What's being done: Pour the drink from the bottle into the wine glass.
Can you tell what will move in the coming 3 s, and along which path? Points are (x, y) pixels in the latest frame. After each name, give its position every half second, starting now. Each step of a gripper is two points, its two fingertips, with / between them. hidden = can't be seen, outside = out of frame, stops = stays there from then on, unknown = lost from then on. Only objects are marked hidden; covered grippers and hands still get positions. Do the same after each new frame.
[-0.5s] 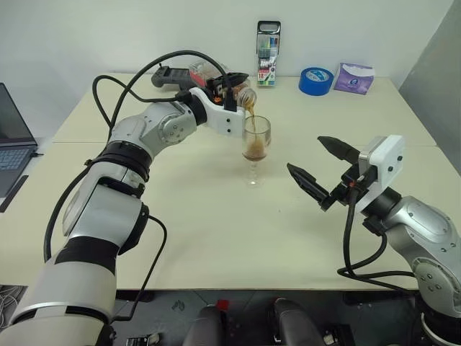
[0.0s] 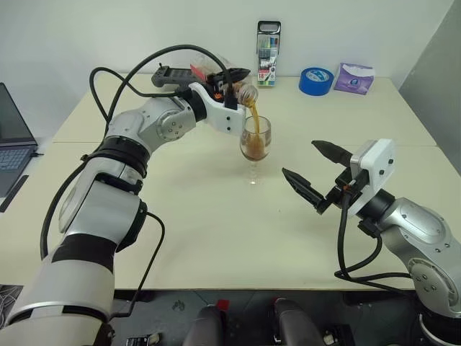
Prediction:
clear plastic bottle with red label: (220, 76) (219, 73) (220, 73) (195, 86) (175, 110) (170, 136) (169, 146)
left gripper: (251, 71)/(239, 92) (249, 67)/(238, 89) (248, 60)/(239, 84) (199, 64)/(216, 78) (162, 89)/(195, 94) (156, 123)/(188, 125) (150, 145)/(184, 146)
right gripper: (282, 168)/(311, 142) (282, 168)/(311, 142) (281, 166)/(311, 140) (267, 147)/(296, 120) (251, 143)/(278, 115) (241, 156)/(264, 127) (236, 161)/(257, 132)

